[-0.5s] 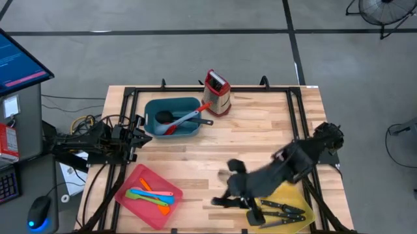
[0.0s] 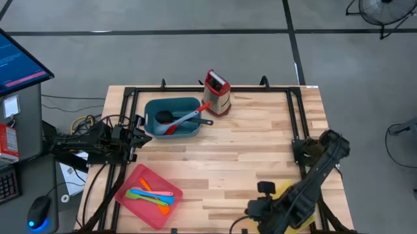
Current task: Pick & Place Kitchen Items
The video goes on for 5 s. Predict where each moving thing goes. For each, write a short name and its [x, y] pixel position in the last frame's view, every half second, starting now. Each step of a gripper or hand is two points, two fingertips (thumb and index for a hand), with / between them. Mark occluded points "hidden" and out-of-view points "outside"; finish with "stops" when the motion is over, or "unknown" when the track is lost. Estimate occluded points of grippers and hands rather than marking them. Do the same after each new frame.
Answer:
robot's right gripper: [255, 215]/[255, 211] [266, 218]/[266, 214] [266, 219]/[265, 214] [262, 221]/[262, 210] [253, 164]/[255, 153] [281, 127]/[282, 117] [308, 151]/[300, 140] [294, 143]/[288, 132] [266, 148]/[264, 139] [263, 149]/[261, 140] [263, 148]/[261, 139]

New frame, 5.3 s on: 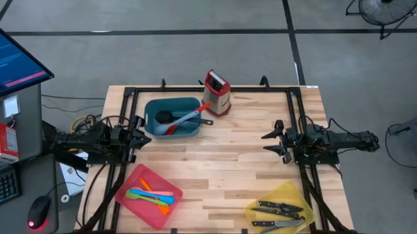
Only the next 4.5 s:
human hand: outside outside outside outside outside [33, 210]/[44, 213] [33, 206]/[48, 208] stops

